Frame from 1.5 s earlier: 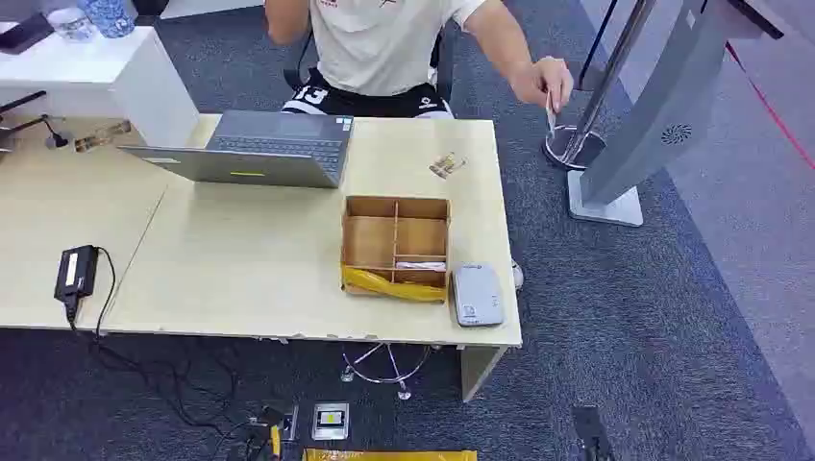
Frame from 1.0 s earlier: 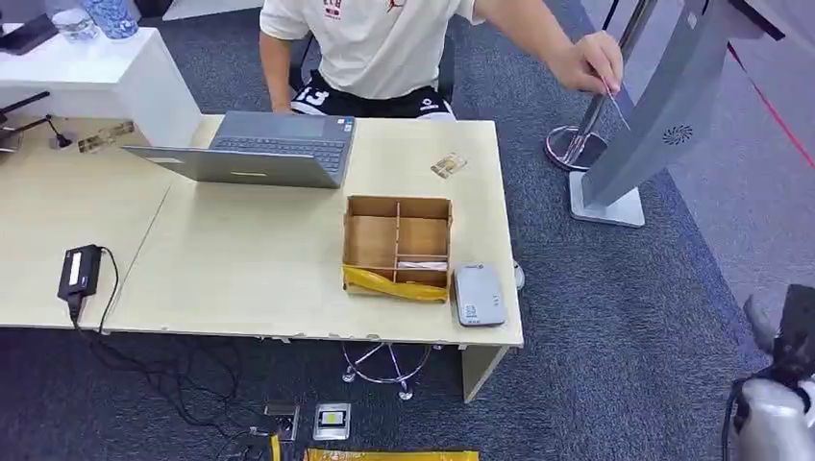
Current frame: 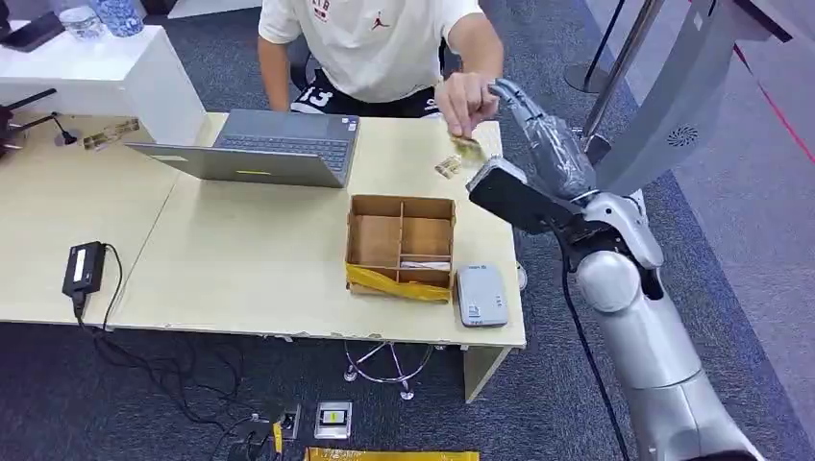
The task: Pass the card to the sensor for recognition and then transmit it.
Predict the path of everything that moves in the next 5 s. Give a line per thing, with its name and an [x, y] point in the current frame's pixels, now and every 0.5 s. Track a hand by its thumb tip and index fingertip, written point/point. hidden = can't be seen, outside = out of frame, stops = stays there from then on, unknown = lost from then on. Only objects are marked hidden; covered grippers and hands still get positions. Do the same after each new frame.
yellow printed card: [467, 149] [465, 156] [463, 163] [479, 176] [491, 239] [492, 272] [488, 283] [501, 242] [531, 138] [498, 98] [506, 124]
human hand on the right: [456, 132]/[467, 135] [452, 145]/[464, 145] [448, 158]/[460, 155] [433, 145]/[447, 143] [496, 174]/[506, 178] [492, 176]/[501, 183] [491, 179]/[498, 185] [486, 168]/[493, 177] [476, 140]/[481, 154] [485, 92]/[503, 84] [512, 116]/[520, 102]
right robot hand: [498, 163]/[492, 87] [482, 166]/[477, 115] [466, 169]/[462, 144] [471, 185]/[464, 172] [483, 249]/[473, 238] [488, 279]/[481, 269] [485, 289]/[478, 280] [499, 250]/[492, 238] [532, 148]/[526, 132] [495, 111]/[488, 97] [504, 134]/[508, 101]

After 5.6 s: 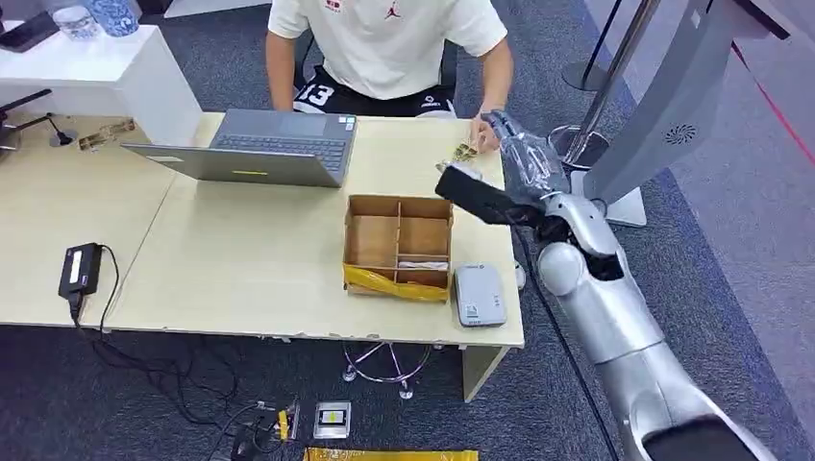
yellow printed card: [422, 265] [422, 265] [422, 265] [422, 265] [422, 265] [422, 265] [422, 265] hidden hidden hidden [482, 60]
human hand on the right: [475, 145]/[483, 149] [472, 150]/[479, 158] [470, 152]/[477, 163] [469, 151]/[477, 162] [471, 150]/[478, 160] [471, 150]/[478, 160] [471, 152]/[478, 162] [455, 142]/[461, 152] [439, 133]/[445, 143] [436, 103]/[450, 104] [449, 79]/[469, 75]
right robot hand: [484, 176]/[484, 116] [454, 237]/[444, 175] [428, 272]/[416, 217] [408, 267]/[406, 234] [416, 271]/[415, 228] [424, 265]/[427, 220] [425, 265]/[419, 237] [424, 256]/[418, 232] [422, 247]/[416, 227] [451, 163]/[444, 143] [484, 76]/[477, 49]

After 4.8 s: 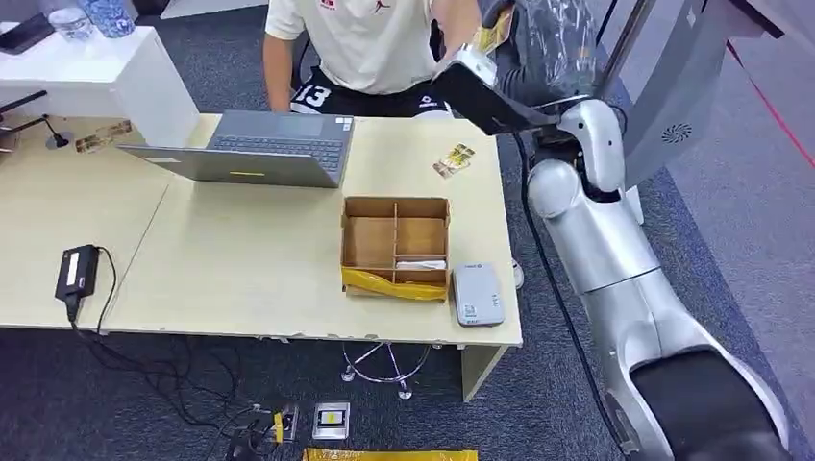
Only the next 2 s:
yellow printed card: [494, 32] [463, 102] [436, 172] [421, 216] [410, 252]
human hand on the right: [446, 66]/[471, 53] [453, 99]/[465, 107] [433, 158]/[436, 177] [424, 205]/[429, 219] [416, 242]/[424, 252]
right robot hand: [495, 45]/[488, 22] [466, 122]/[461, 89] [527, 125]/[523, 75] outside outside

